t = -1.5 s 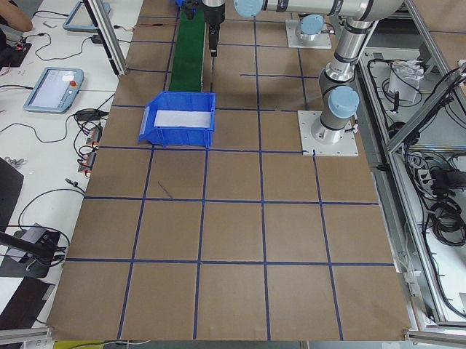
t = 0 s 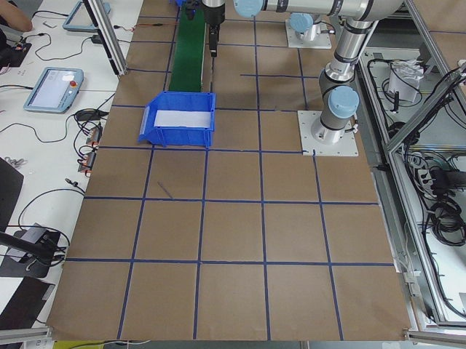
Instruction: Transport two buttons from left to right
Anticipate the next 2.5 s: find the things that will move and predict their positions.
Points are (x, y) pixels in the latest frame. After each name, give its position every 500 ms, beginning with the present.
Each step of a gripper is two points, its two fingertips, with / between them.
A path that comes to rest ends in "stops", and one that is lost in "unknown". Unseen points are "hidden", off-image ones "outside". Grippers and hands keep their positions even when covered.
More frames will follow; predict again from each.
robot's right gripper: outside outside outside (206, 4)/outside outside (218, 1)/outside

